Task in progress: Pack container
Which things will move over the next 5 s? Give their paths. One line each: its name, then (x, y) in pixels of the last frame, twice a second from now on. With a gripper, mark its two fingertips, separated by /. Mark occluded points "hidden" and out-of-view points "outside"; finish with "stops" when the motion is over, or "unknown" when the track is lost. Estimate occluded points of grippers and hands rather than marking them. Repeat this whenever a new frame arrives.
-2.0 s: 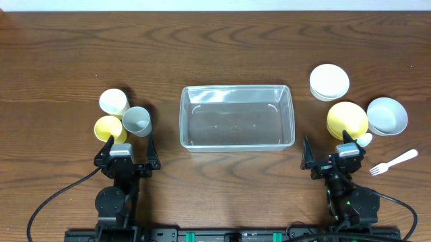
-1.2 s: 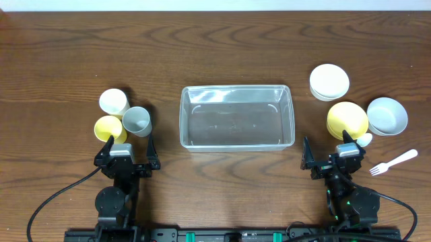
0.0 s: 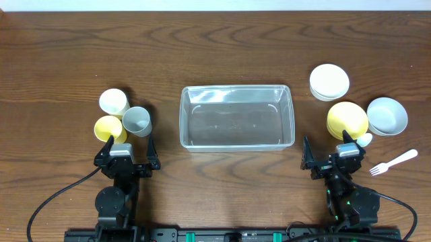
robot's left gripper: (112, 136)/(149, 135) (112, 136)/(149, 135) (112, 136)/(149, 135) (112, 136)/(149, 135) (105, 134)/(143, 129) (117, 119)/(154, 113) (129, 118)/(161, 112) (132, 122)/(157, 119) (142, 119)/(147, 119) (144, 119)/(145, 119) (158, 112)/(159, 112)
robot's right gripper: (305, 137)/(342, 132) (305, 137)/(342, 132) (305, 137)/(341, 132) (304, 138)/(340, 134) (311, 133)/(348, 130) (310, 121)/(347, 120) (309, 123)/(345, 125) (309, 124)/(345, 126) stops

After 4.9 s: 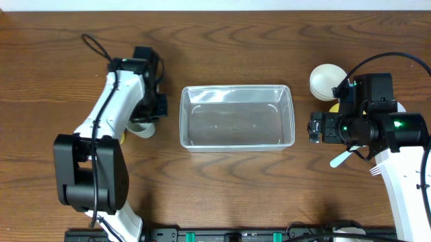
grey cup: (141, 123) hidden (195, 104) stops
white cup: hidden (114, 104) (114, 104) (114, 104) (114, 104) (114, 104) (115, 104) (115, 105) (116, 107) (139, 82) hidden
robot's left gripper: (152, 120)/(153, 120) (188, 92)/(189, 92) (206, 105)/(206, 105) (201, 108)/(214, 112) (187, 85)/(211, 95) (105, 70)/(137, 67) (113, 101)/(137, 95) (124, 103)/(130, 101) (127, 102)/(128, 102) (146, 82)/(147, 82) (225, 94)/(226, 94)

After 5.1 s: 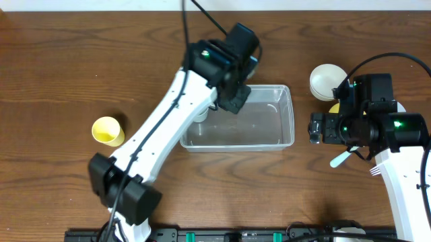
yellow cup: (108, 131) (108, 131) (108, 131) (108, 131) (108, 131) (108, 131) (108, 132) (109, 135) (107, 140) hidden hidden
robot's left gripper: (229, 99)/(230, 100) (229, 112)/(230, 113) (224, 106)/(233, 111) (208, 95)/(228, 109) (93, 90)/(131, 79) (96, 131)/(126, 116) (105, 138)/(127, 128) (111, 140)/(124, 134) (116, 138)/(119, 137) (117, 138)/(118, 138) (133, 103)/(134, 103)

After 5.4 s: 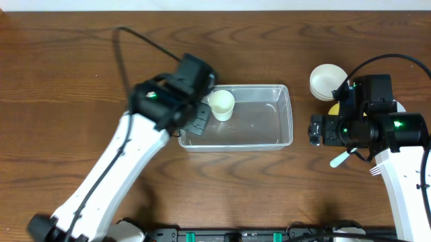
robot's left gripper: (193, 113)/(193, 114) (207, 128)/(207, 128) (203, 130)/(212, 135) (205, 132)/(209, 134) (216, 126)/(217, 127) (229, 129)/(229, 129) (225, 133)/(225, 134) (213, 131)/(213, 131) (215, 129)/(216, 130) (212, 134)/(212, 134) (210, 133)/(211, 134)

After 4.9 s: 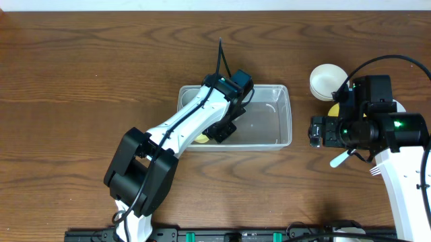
yellow bowl: (348, 121) (348, 121) (348, 121) (348, 121) (348, 121) (348, 121) (348, 125) (349, 130) (348, 115) hidden (265, 104)
robot's left gripper: (210, 133)/(211, 134) (219, 128)/(222, 131) (218, 111)/(226, 118) (110, 91)/(139, 89) (100, 96)/(128, 89) stops
robot's right gripper: (309, 132)/(346, 135) (309, 132)/(346, 135) (309, 129)/(346, 132) (333, 91)/(372, 99) (327, 106)/(360, 115) (318, 117)/(343, 123) (324, 126)/(330, 128) (329, 129)/(329, 129) (330, 118)/(330, 118) (269, 89)/(269, 89) (250, 110)/(250, 110)

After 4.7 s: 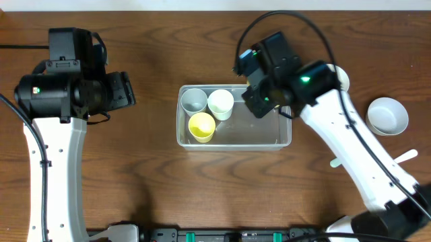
yellow bowl: hidden (265, 104) (258, 120) (257, 123) (257, 123) (257, 123) (259, 120) stops
robot's right gripper: (252, 98)/(252, 98) (249, 114)/(249, 114) (245, 117)/(258, 109) (253, 118)/(255, 117) (258, 120)/(258, 120) (260, 115)/(260, 115) (266, 111)/(266, 111) (269, 108)/(269, 108) (257, 106)/(271, 102) (305, 69)/(334, 67) (301, 86)/(329, 81)

